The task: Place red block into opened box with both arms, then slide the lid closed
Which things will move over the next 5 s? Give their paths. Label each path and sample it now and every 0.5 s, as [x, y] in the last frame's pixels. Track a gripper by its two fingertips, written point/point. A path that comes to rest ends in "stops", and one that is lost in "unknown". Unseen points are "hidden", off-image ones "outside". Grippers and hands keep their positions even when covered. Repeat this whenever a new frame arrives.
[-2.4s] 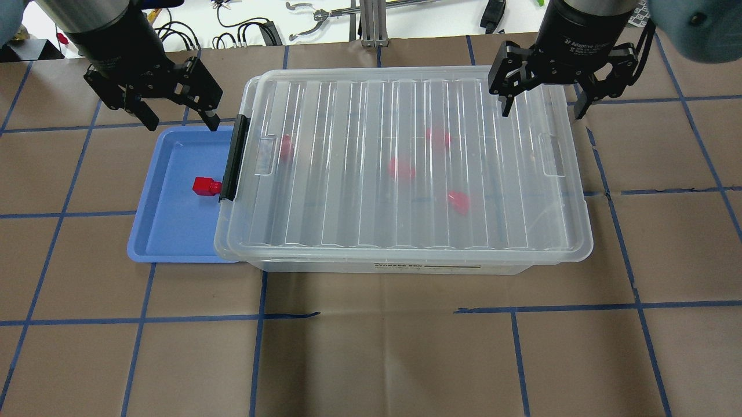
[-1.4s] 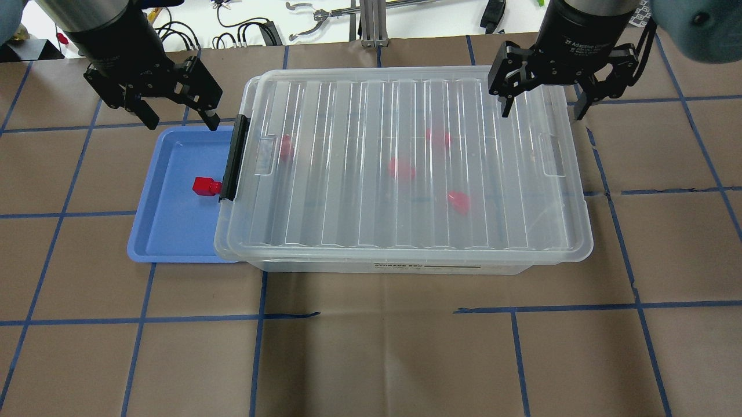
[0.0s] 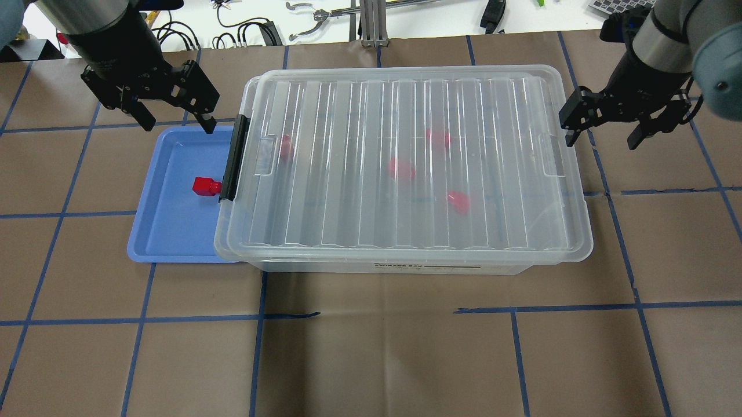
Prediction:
clear plastic lid: [406, 161] [406, 161] [406, 161] [417, 161] [434, 161] [451, 161] [473, 161] [495, 161] [508, 161] stops
robot's left gripper: [155, 127]/[211, 129] [155, 126]/[211, 128] [155, 125]/[210, 127] [155, 126]/[211, 128] [155, 126]/[211, 128] [155, 126]/[211, 128] [155, 125]/[211, 127] [155, 125]/[211, 127] [157, 128]/[208, 137] [146, 120]/[183, 144] [133, 117]/[150, 152]
robot's right gripper: [571, 141]/[628, 144] [560, 155]/[614, 157] [560, 165]/[613, 167] [569, 169]/[622, 169] [586, 166]/[639, 164] [610, 168]/[663, 164] [634, 170]/[687, 165] [656, 170]/[710, 165] [673, 173]/[727, 168] [678, 157]/[736, 153] [622, 102]/[684, 100]

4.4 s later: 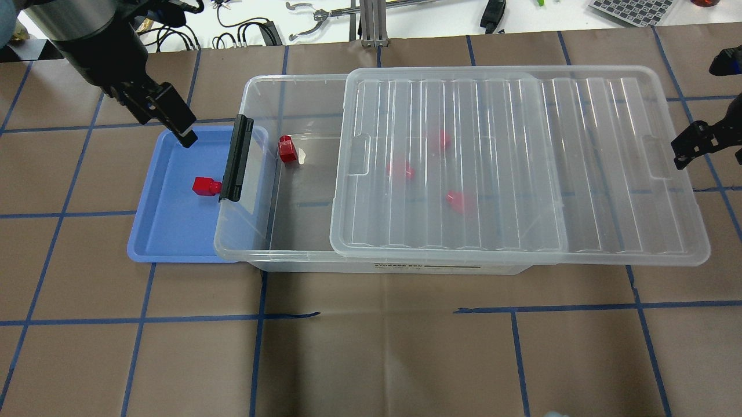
red block: [206, 186] [206, 186] [206, 186] [206, 186] [206, 186] [206, 186] [206, 186] [207, 187] [207, 188] [204, 185] [188, 169]
robot's left gripper: [150, 122]/[191, 143] [136, 117]/[156, 150] [137, 126]/[137, 166] [158, 136]/[152, 178] [177, 154]/[172, 193] [179, 160]/[175, 197] [191, 167]/[186, 202] [200, 172]/[195, 205] [203, 180]/[200, 203] [201, 181]/[200, 194] [187, 167]/[184, 180]
robot's right gripper: [679, 164]/[736, 159] [640, 113]/[702, 110] [531, 93]/[596, 93] [495, 105]/[558, 106] [500, 100]/[564, 100] [502, 100]/[567, 100] [515, 100]/[579, 102] [518, 93]/[582, 97] [509, 92]/[574, 95] [504, 96]/[568, 98] [504, 97]/[568, 99]

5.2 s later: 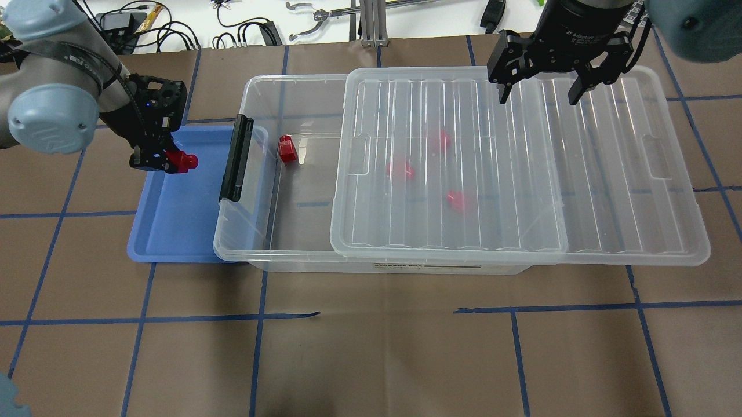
red block: [181, 161] [188, 152] [254, 152] [274, 164] [289, 179] [295, 187] [300, 193] stops
robot's left gripper: [177, 157]/[174, 171] [185, 147]/[181, 162] [247, 146]/[245, 161] [272, 152]/[271, 167] [282, 174]/[282, 188] [290, 185]/[290, 199] [295, 187]/[295, 201] [294, 181]/[294, 204] [284, 160]/[285, 195] [264, 127]/[267, 163] [244, 106]/[264, 139]
robot's right gripper: [504, 98]/[568, 100] [505, 99]/[568, 101] [505, 99]/[569, 101] [506, 99]/[569, 101] [506, 99]/[569, 101] [506, 100]/[570, 102] [506, 100]/[570, 102] [506, 100]/[569, 102] [511, 99]/[574, 99] [581, 94]/[642, 88] [674, 121]/[732, 115]

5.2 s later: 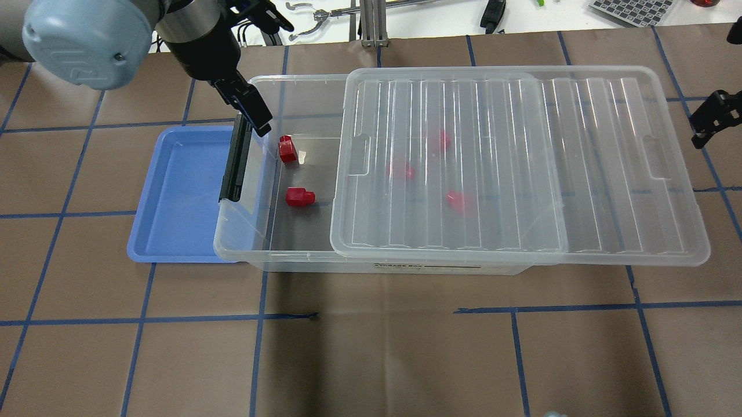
clear plastic lid: [512, 161] [512, 161] [512, 161] [503, 160] [488, 160] [472, 161] [456, 161] [440, 161] [427, 161] [418, 161] [411, 161]
robot's left gripper: [233, 102]/[265, 131] [191, 101]/[245, 110] [170, 106]/[228, 104] stops
robot's right gripper: [698, 142]/outside [714, 173]/outside [702, 179]/outside [682, 172]/[734, 175] [662, 178]/[713, 179] [645, 183]/[694, 184] [629, 180]/[678, 179] [614, 183]/[662, 182] [600, 185]/[646, 182] [589, 186]/[635, 184] [580, 185]/[624, 183]

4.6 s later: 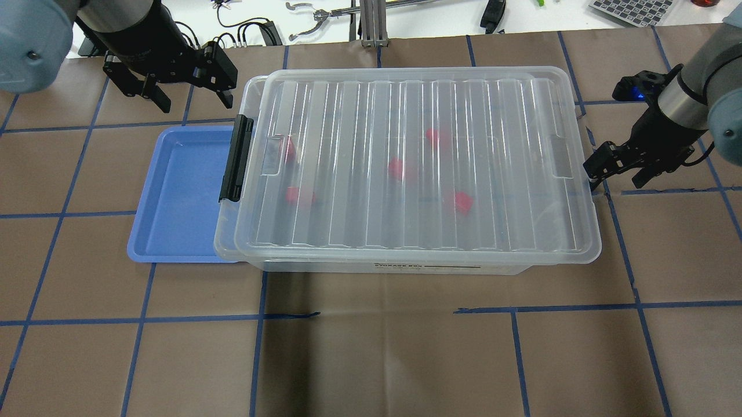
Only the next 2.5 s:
robot's right gripper: [588, 186]/[633, 184] [580, 184]/[624, 182] [601, 157]/[651, 152] [582, 115]/[643, 113] [510, 117]/[576, 120] [504, 119]/[570, 123]

